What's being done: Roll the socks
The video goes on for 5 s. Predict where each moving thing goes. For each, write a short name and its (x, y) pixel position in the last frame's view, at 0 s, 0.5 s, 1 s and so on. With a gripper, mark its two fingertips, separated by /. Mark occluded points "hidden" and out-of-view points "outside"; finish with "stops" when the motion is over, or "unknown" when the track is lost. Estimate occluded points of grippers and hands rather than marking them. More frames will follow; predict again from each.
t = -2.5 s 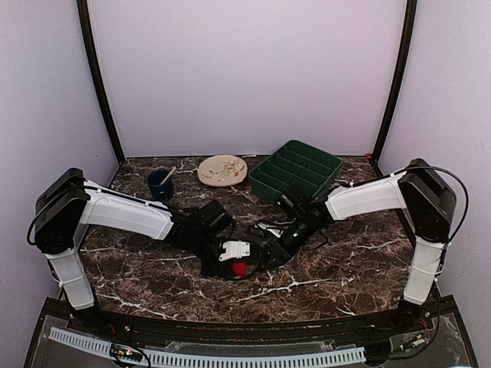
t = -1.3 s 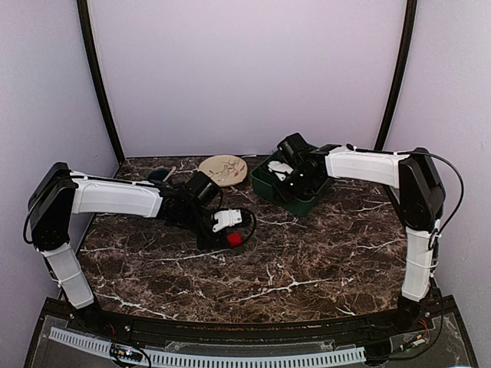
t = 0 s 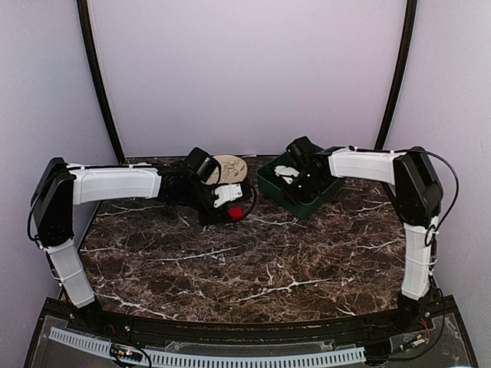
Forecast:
red rolled sock: (233, 212) (230, 197) (231, 210) (235, 229) (237, 239) (238, 244) (238, 247) hidden hidden (243, 256) (244, 255)
green divided tray: (300, 183) (281, 202) (269, 217) (267, 222) (267, 225) stops
robot's left gripper: (228, 213)/(230, 220) (226, 197)/(227, 204) (225, 203)/(226, 211) (238, 230)/(237, 239) (239, 237)/(238, 246) (243, 243)/(242, 251) (243, 249)/(242, 257) (244, 251)/(243, 261) (244, 249)/(243, 260) (241, 232)/(241, 245) (229, 196)/(232, 211)
robot's right gripper: (285, 200)/(286, 199) (276, 231)/(276, 230) (270, 258)/(271, 256) (272, 263)/(272, 261) (271, 265)/(272, 263) (271, 266)/(271, 264) (271, 266)/(271, 265) (271, 268)/(271, 266) (271, 268)/(271, 265) (269, 267)/(272, 254) (270, 265)/(274, 251)

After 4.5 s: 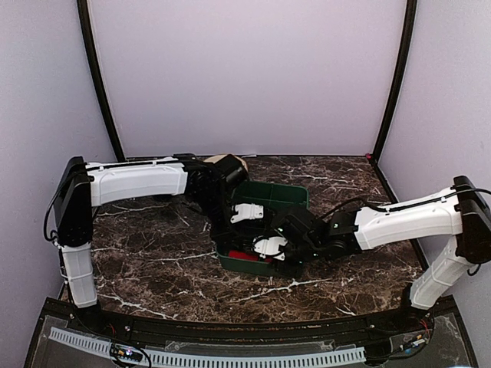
dark blue mug: (160, 186) (160, 186) (160, 186) (160, 186) (160, 186) (160, 186) (152, 185) (141, 184) (135, 182) stops
robot's left gripper: (241, 236)/(241, 249) (231, 201)/(234, 216) (201, 172)/(212, 184) (188, 174)/(201, 182) (197, 187)/(208, 192) (180, 184)/(191, 185) (175, 182)/(186, 181) (162, 182)/(173, 180) (153, 184)/(164, 181) (157, 184)/(168, 181) (184, 171)/(198, 173)
robot's right gripper: (269, 267)/(272, 254) (270, 266)/(273, 252) (270, 261)/(275, 246) (266, 252)/(274, 235) (272, 228)/(277, 221) (269, 199)/(271, 197) (261, 199)/(263, 196) (235, 197)/(238, 194) (236, 184)/(240, 181) (284, 162)/(291, 159) (332, 167)/(340, 166)

